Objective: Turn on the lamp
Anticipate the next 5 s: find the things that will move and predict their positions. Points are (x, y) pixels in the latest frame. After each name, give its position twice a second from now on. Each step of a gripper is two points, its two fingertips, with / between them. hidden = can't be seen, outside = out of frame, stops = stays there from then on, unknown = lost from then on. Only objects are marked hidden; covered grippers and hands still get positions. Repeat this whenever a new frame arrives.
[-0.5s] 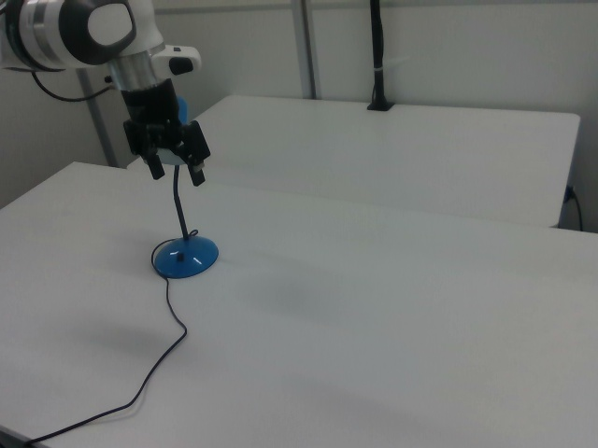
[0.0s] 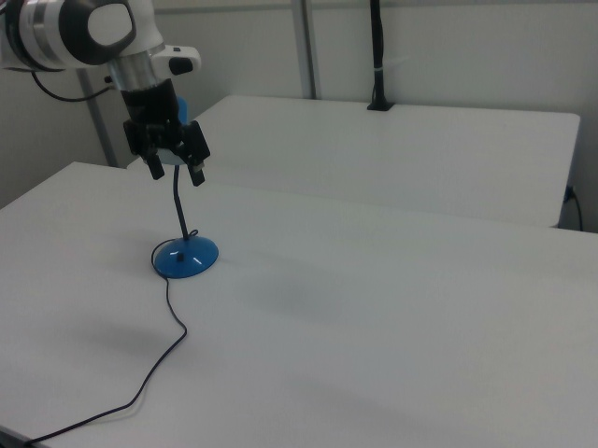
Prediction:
gripper: (199, 184)/(162, 179) (199, 185)/(163, 180) (190, 191)/(176, 189) (184, 191)/(183, 191) (184, 193)/(183, 193) (184, 195)/(184, 195) (183, 202)/(183, 202) (181, 219)/(180, 219) (188, 226)/(188, 226) (184, 239)/(183, 239) (180, 254)/(179, 254)

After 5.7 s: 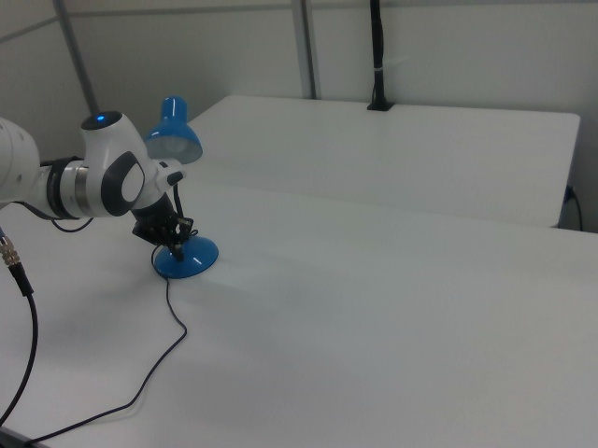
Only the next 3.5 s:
gripper: (178, 254)/(178, 254) (179, 254)/(178, 254) (180, 254)/(180, 254) (181, 254)/(181, 254) (172, 260)/(171, 261) (153, 242)/(153, 242) (180, 206)/(169, 204) (194, 189)/(164, 183)

